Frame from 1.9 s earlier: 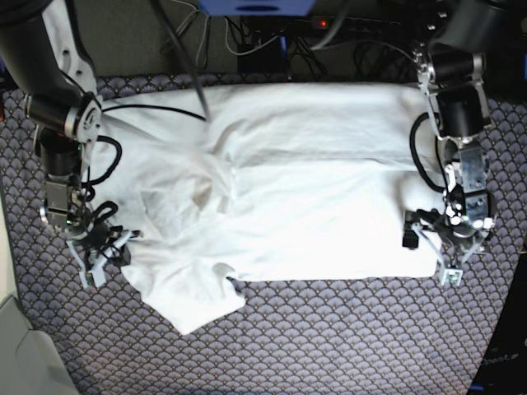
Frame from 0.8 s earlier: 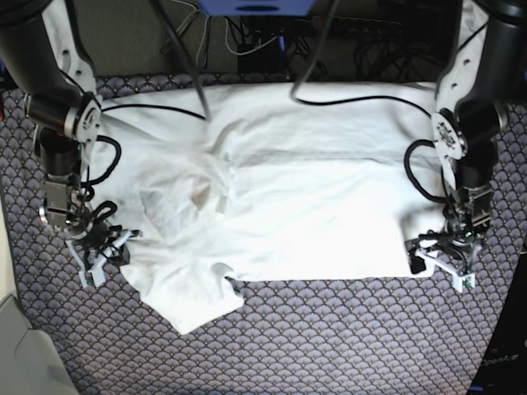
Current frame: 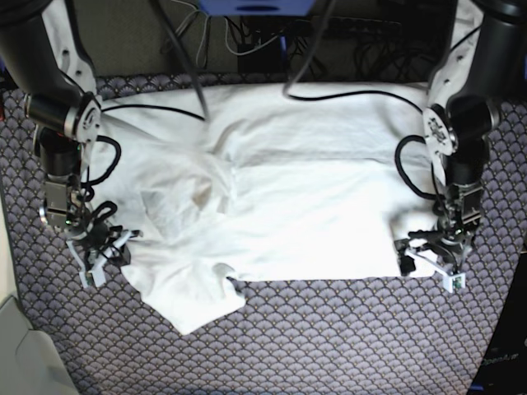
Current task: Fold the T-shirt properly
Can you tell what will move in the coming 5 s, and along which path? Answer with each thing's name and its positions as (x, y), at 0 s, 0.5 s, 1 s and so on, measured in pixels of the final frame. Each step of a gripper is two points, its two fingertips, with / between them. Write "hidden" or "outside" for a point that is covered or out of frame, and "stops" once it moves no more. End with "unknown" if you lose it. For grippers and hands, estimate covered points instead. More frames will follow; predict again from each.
white T-shirt: (254, 191) (254, 191) (254, 191) (252, 188) (251, 183) (250, 177) (250, 172) (251, 162) (251, 152) (249, 145) (249, 142)
robot's left gripper: (438, 259)/(399, 269) (421, 259)/(411, 261) (422, 259)/(413, 260) (421, 252)/(419, 252) (419, 267)/(417, 267) (425, 252)/(422, 253) (440, 249)/(437, 249) (445, 220)/(442, 221) (457, 215)/(454, 216) (453, 190)/(450, 191) (453, 172)/(450, 172)
robot's right gripper: (129, 259)/(126, 259) (129, 258)/(126, 259) (128, 260)/(124, 260) (120, 252)/(117, 252) (104, 256)/(101, 257) (97, 241)/(94, 242) (95, 228)/(91, 229) (100, 197)/(96, 199) (95, 179)/(91, 180) (104, 159)/(101, 160) (105, 147)/(101, 149)

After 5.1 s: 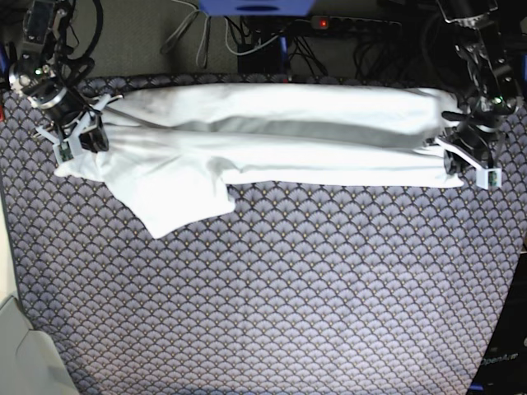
robot's left gripper: (453, 171)/(450, 171) (462, 160)/(440, 162) (469, 154)/(447, 154) (486, 169)/(463, 169) (487, 173)/(464, 173) (475, 184)/(452, 182) (452, 170)/(430, 167) (445, 165)/(423, 163) stops
robot's right gripper: (105, 148)/(101, 149) (107, 142)/(99, 145) (94, 142)/(73, 149) (83, 152)/(61, 157) (74, 165)/(52, 170) (95, 199)/(73, 208) (128, 218)/(108, 227) (144, 218)/(124, 229) (160, 216)/(140, 227) (160, 221)/(150, 227) (136, 219)/(135, 220)

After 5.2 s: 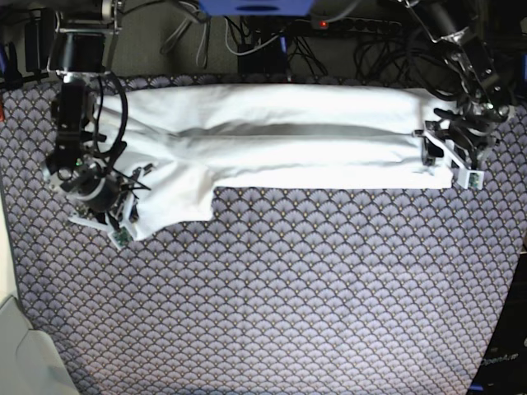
robot's left gripper: (445, 164)/(423, 161) (445, 165)/(423, 162) (446, 165)/(424, 162) (445, 164)/(423, 162) (449, 164)/(420, 161) (461, 171)/(418, 165) (478, 158)/(435, 158) (471, 148)/(429, 147) (463, 145)/(423, 147) (454, 147)/(430, 149) (430, 152)/(417, 153)
robot's right gripper: (137, 218)/(135, 219) (131, 194)/(129, 196) (113, 160)/(111, 162) (110, 139)/(107, 140) (115, 132)/(108, 135) (94, 149)/(65, 157) (131, 141)/(102, 152) (141, 127)/(114, 136) stops

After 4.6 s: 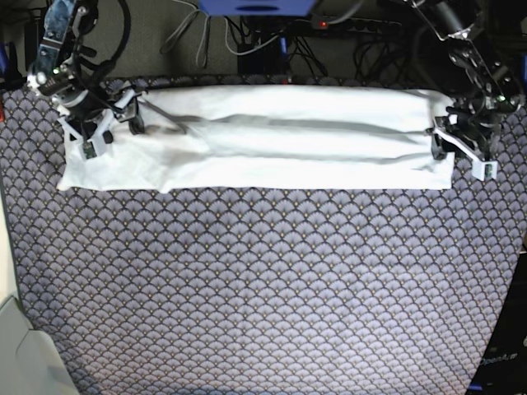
white T-shirt: (255, 137) (254, 138) (242, 138) (229, 138) (216, 138) (208, 138) (199, 138) stops
robot's left gripper: (443, 150)/(425, 150) (428, 153)/(418, 153) (408, 174)/(402, 173) (424, 168)/(419, 166) (350, 161)/(344, 159) (273, 168)/(267, 166) (239, 166)/(233, 166) (223, 171)/(215, 170) (203, 181)/(185, 180) (283, 178)/(269, 182) (286, 172)/(272, 177)
robot's right gripper: (141, 129)/(115, 137) (141, 129)/(115, 138) (147, 129)/(120, 139) (147, 130)/(120, 140) (147, 130)/(120, 140) (144, 130)/(117, 140) (144, 130)/(117, 140) (144, 130)/(117, 140) (144, 130)/(118, 140) (142, 133)/(115, 143) (108, 157)/(79, 167)

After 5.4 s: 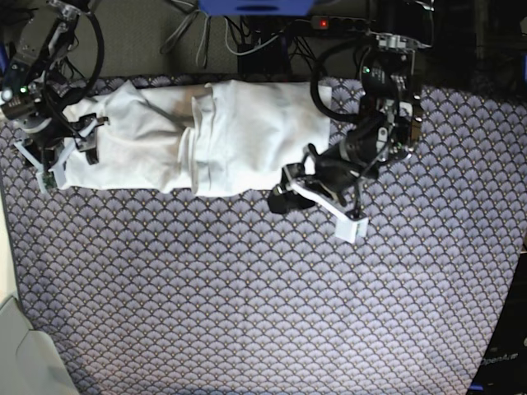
white T-shirt: (198, 138) (198, 138) (198, 138) (198, 138) (197, 138) (196, 138) (193, 139) (194, 138) (199, 139) (213, 139) (224, 140)
robot's left gripper: (286, 203)/(271, 206) (324, 198)/(310, 203) (357, 181)/(344, 188) (363, 173)/(350, 181) (363, 173)/(350, 181) (362, 172)/(350, 180) (363, 172)/(350, 180) (364, 160)/(352, 168) (366, 160)/(354, 168) (380, 157)/(367, 165) (381, 167)/(369, 174)
robot's right gripper: (96, 159)/(67, 166) (79, 149)/(53, 152) (84, 148)/(60, 148) (86, 149)/(62, 149) (90, 148)/(65, 150) (91, 150)/(68, 151) (83, 152)/(78, 152) (79, 158)/(76, 158) (88, 170)/(84, 171) (131, 172)/(127, 173) (147, 175)/(143, 176)

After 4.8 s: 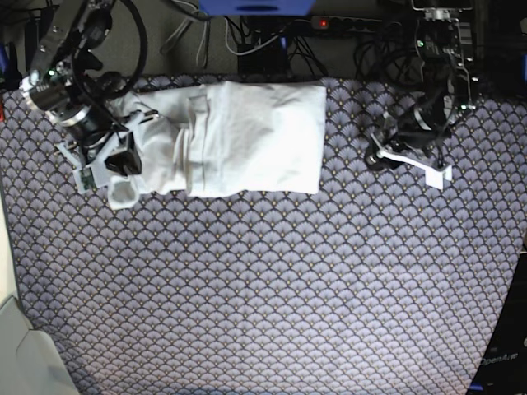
white T-shirt: (218, 139) (233, 141) (248, 143) (259, 144) (263, 144) (263, 144) (264, 144) (266, 144) (275, 142) stops
robot's left gripper: (380, 160)/(367, 167) (379, 180)/(366, 188) (378, 164)/(366, 172) (407, 152)/(395, 160) (430, 138)/(419, 147) (431, 142)/(419, 151) (431, 142)/(419, 151) (436, 143)/(424, 152) (434, 144)/(422, 153) (402, 155)/(384, 164) (368, 145)/(347, 153)
robot's right gripper: (139, 170)/(135, 172) (181, 179)/(177, 182) (241, 179)/(237, 182) (278, 169)/(275, 172) (320, 163)/(317, 166) (316, 168)/(313, 170) (320, 171)/(311, 176) (315, 173)/(301, 189) (291, 148)/(287, 151) (289, 146)/(286, 150) (269, 148)/(265, 152)

